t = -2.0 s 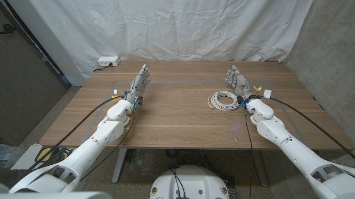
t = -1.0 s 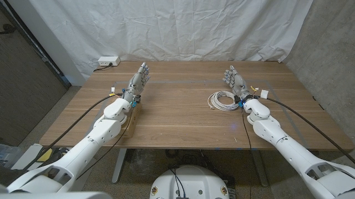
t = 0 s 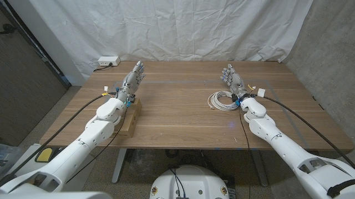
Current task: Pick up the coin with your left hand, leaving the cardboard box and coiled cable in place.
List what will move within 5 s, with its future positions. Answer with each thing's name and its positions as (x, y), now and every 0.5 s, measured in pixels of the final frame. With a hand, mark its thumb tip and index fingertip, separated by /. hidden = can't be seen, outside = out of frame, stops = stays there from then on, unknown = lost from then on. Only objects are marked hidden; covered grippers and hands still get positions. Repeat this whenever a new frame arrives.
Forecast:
left robot hand: (141, 65)/(140, 61) (141, 63)/(141, 60) (136, 62)/(134, 59) (134, 61)/(130, 60) (133, 61)/(130, 61) (131, 62)/(128, 62) (128, 62)/(125, 63) (122, 66)/(122, 63) (119, 71)/(118, 66) (115, 74)/(115, 67) (112, 76)/(111, 68)
right robot hand: (229, 64)/(224, 69) (230, 63)/(225, 68) (232, 62)/(226, 67) (233, 61)/(227, 66) (238, 60)/(232, 65) (242, 59)/(235, 64) (238, 60)/(231, 64) (235, 59)/(229, 64) (235, 57)/(229, 62) stops

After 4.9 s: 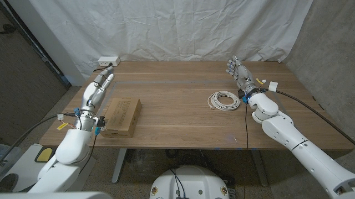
left robot hand: (113, 75)/(112, 67) (110, 77)/(108, 68) (107, 81)/(104, 71) (107, 86)/(103, 75) (107, 92)/(102, 81) (107, 99)/(100, 88) (107, 105)/(98, 92) (106, 111)/(95, 96) (105, 116)/(94, 100) (102, 119)/(94, 105) (96, 121)/(92, 107)

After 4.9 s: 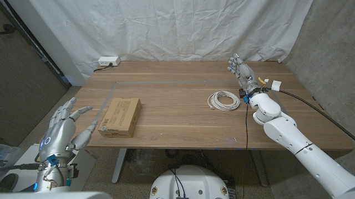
left robot hand: (97, 121)/(92, 107) (92, 124)/(90, 108) (89, 126)/(91, 110) (89, 127)/(93, 113) (92, 129)/(94, 116) (95, 131)/(95, 118) (95, 132)/(93, 119) (94, 133)/(88, 120) (96, 133)/(90, 122) (99, 132)/(93, 123) (102, 132)/(96, 123)

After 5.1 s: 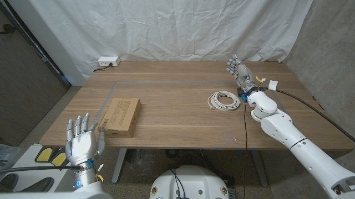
left robot hand: (102, 132)/(97, 123) (103, 134)/(97, 125) (101, 135)/(96, 127) (102, 136)/(96, 128) (101, 138)/(95, 130) (104, 134)/(98, 127) (106, 133)/(103, 125) (107, 133)/(103, 126) (107, 133)/(104, 126) stops

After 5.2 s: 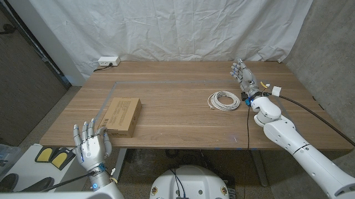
left robot hand: (105, 132)/(105, 128) (105, 130)/(105, 127) (105, 129)/(106, 126) (104, 126)/(104, 124) (102, 124)/(102, 121) (100, 121)/(100, 118) (96, 118)/(97, 115) (94, 114)/(94, 111) (92, 109)/(93, 107) (90, 105)/(91, 102) (87, 98)/(89, 96)

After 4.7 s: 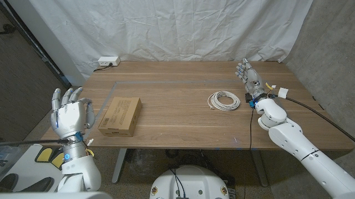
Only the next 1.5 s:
left robot hand: (89, 103)/(90, 101) (86, 95)/(87, 92) (84, 88)/(85, 85) (82, 83)/(84, 80)

